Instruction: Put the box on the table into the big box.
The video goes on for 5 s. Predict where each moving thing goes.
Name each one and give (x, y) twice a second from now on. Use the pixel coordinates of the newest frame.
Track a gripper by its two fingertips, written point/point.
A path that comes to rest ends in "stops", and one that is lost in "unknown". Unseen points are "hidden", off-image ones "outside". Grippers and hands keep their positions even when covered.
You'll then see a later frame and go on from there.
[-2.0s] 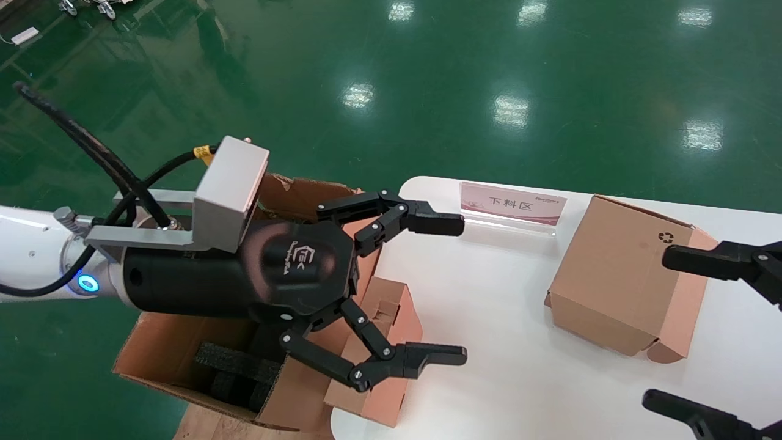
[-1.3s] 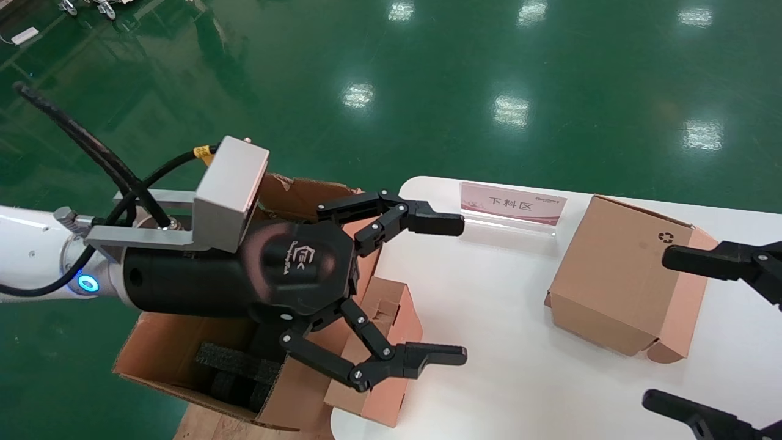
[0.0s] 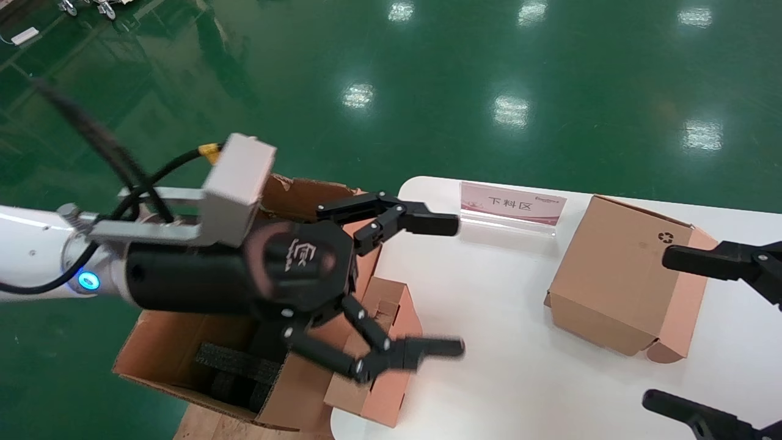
robot's left gripper: (442, 327)/(438, 235) (408, 280)/(395, 218) (395, 277)/(379, 224) (377, 310)/(356, 265) (348, 303)/(319, 262) (364, 315)/(328, 279) (385, 333)/(347, 299) (388, 350)/(352, 314) (393, 356)/(356, 319) stops

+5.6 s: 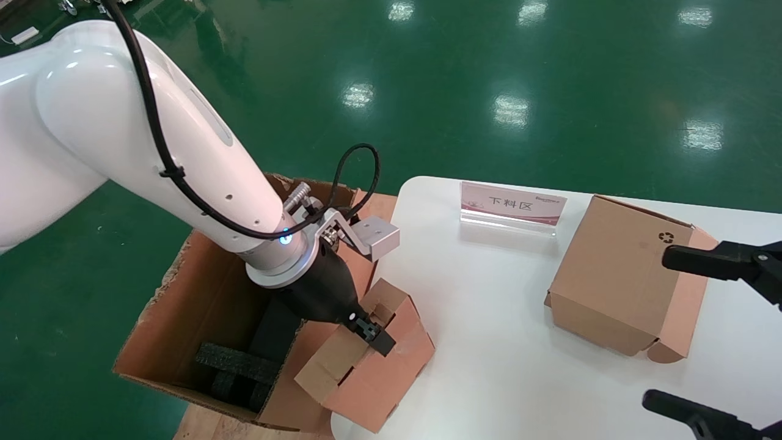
small narrow cardboard box: (365, 356) (342, 238) (287, 68) (243, 87) (203, 155) (162, 224) (173, 240) (184, 256) (196, 272) (206, 295) (195, 312)
robot's left gripper: (385, 343)/(368, 326) (360, 246)/(351, 236) (303, 56)/(292, 45) outside (216, 72)/(205, 67) (182, 188)/(169, 186) (179, 227)/(166, 226) (191, 234)/(180, 233) (202, 251)/(193, 250) (210, 276)/(202, 274) (203, 292)/(195, 290)

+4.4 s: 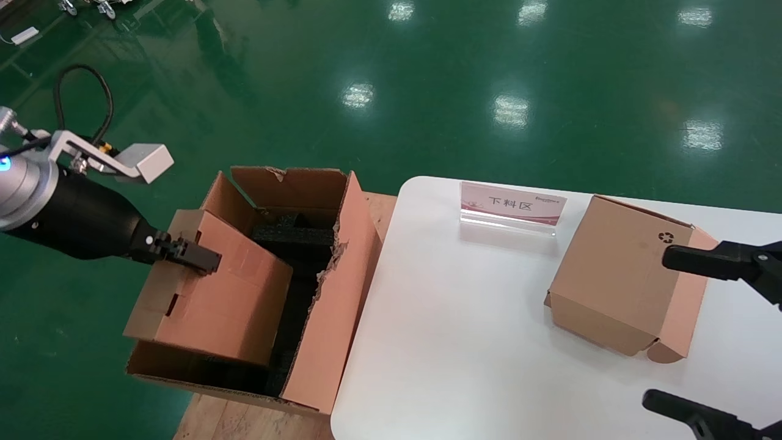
small narrow cardboard box: (208, 291) (199, 313) (178, 307) (157, 301) (150, 295) (171, 285) (196, 270) (203, 267) (198, 277) (198, 290) (199, 296)
large open carton with foam inserts: (258, 292) (258, 292) (248, 301) (238, 310) (233, 315) (238, 313) stops
robot's left gripper: (210, 270)/(202, 269) (205, 291)/(197, 289) (178, 293)/(170, 289) (151, 284)/(143, 280) (161, 273)/(153, 269) (183, 267)/(175, 265) (209, 250)/(201, 247) (212, 250)/(205, 247) (208, 259)/(201, 256) (203, 272)/(197, 268) (204, 280)/(199, 276)

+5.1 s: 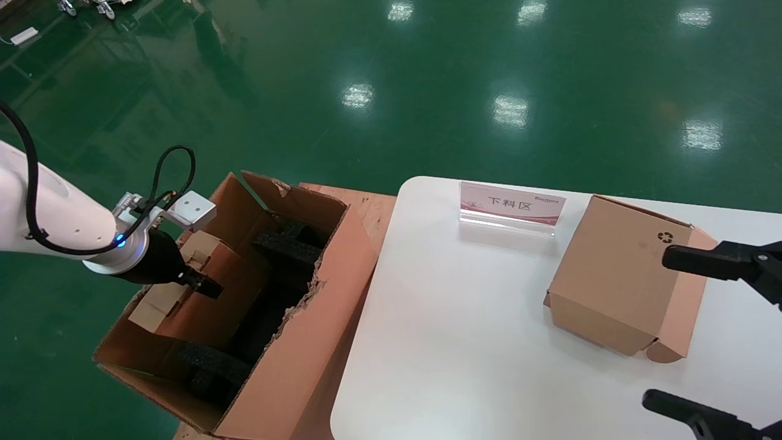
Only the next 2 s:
small narrow cardboard box: (199, 297) (201, 300) (219, 307) (246, 316) (252, 318)
robot's left gripper: (205, 281)/(199, 277) (206, 283)/(198, 277) (210, 287)/(193, 274) (224, 274)/(195, 252) (254, 194)/(220, 165)

